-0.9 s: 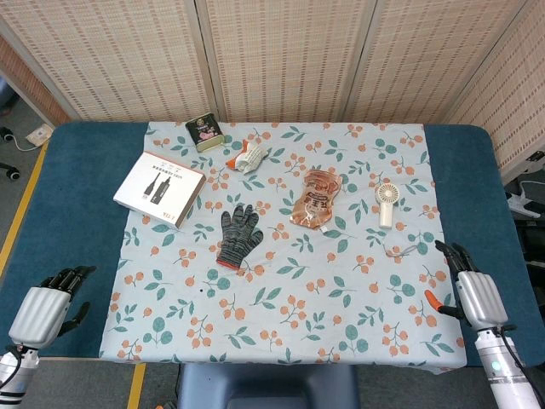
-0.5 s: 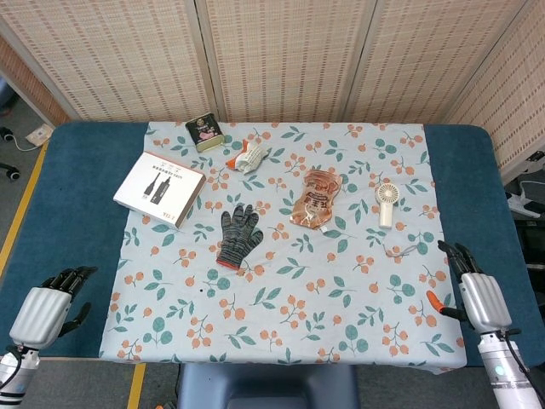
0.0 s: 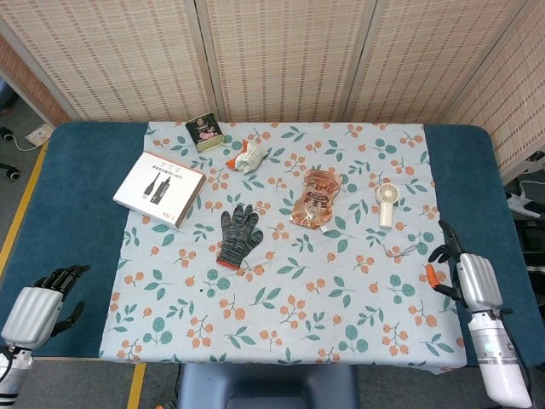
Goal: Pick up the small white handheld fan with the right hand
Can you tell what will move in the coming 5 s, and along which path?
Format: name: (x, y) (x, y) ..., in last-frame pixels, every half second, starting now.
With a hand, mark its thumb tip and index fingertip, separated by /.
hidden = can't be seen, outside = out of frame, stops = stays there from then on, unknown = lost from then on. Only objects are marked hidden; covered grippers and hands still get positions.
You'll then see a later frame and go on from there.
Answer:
right robot hand: (428, 266)/(440, 222) (408, 244)/(408, 213) (402, 236)/(401, 208) (393, 236)/(392, 209) (394, 230)/(394, 205) (391, 228)/(391, 204) (389, 228)/(390, 204) stops

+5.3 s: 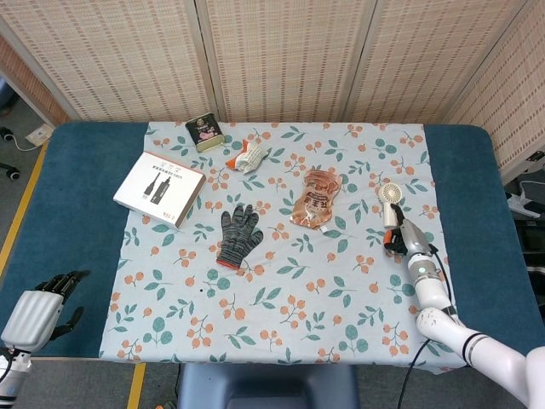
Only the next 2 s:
right robot hand: (389, 232)/(391, 204) (393, 232)/(396, 205) (397, 233)/(401, 205) (393, 230)/(394, 203) (409, 247)/(407, 216)

